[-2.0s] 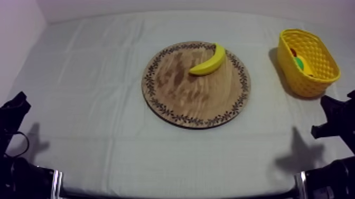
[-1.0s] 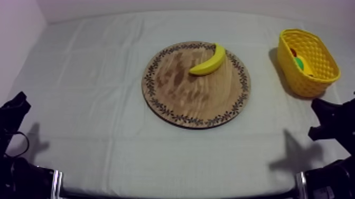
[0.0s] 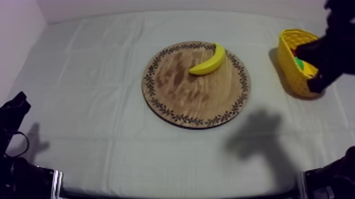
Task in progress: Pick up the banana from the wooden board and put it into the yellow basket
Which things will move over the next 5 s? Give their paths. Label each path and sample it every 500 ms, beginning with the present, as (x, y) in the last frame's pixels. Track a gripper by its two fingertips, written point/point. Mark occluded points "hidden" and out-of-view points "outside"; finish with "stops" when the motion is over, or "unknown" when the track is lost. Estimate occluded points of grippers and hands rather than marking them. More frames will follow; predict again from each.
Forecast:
robot's right gripper: (299, 51)/(299, 51) (266, 24)/(266, 24) (235, 21)/(235, 21) (227, 13)/(227, 13) (225, 10)/(225, 10) (231, 23)/outside (228, 41)/(217, 7) (224, 63)/(214, 33) (219, 72)/(211, 45) (215, 76)/(208, 50) (213, 69)/(211, 58)

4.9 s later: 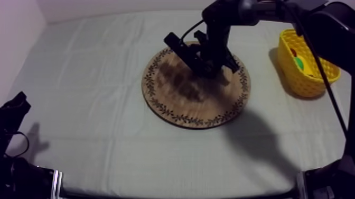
yellow banana: (210, 64) (213, 53) (220, 37) (228, 21) (245, 11) (279, 10) (307, 16) (324, 28) (325, 39) (317, 50) (309, 62)
robot's right gripper: (214, 70)/(210, 58) (215, 59)/(212, 48) (222, 27)/(219, 13) (228, 28)/(228, 14) (243, 19)/(247, 7) (267, 13)/(274, 5) (295, 11)/(304, 7) (314, 19)/(324, 18) (314, 32)/(324, 31) (303, 52)/(313, 51) (293, 58)/(313, 54)

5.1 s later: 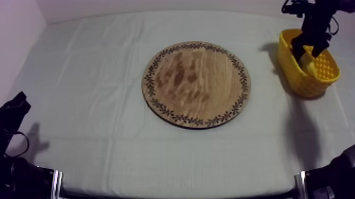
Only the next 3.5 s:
robot's right gripper: (291, 58)/(314, 53) (296, 52)/(321, 49) (314, 40)/(330, 40) (321, 46)/(328, 45) (325, 65)/(326, 64) (324, 90)/(324, 90) (322, 101)/(322, 101) (319, 92)/(319, 92)

